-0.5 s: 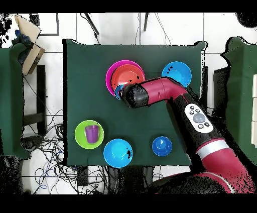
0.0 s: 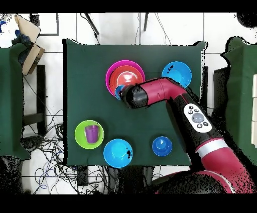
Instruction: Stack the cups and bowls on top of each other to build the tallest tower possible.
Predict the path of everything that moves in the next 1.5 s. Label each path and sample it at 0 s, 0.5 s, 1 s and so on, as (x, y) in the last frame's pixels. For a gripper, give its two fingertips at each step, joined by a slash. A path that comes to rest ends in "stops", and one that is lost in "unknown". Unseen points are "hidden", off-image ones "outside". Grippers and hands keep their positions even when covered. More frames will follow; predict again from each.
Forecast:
gripper: (129, 89)/(129, 89) (132, 89)/(132, 89) (132, 88)/(132, 88) (128, 88)/(134, 86)

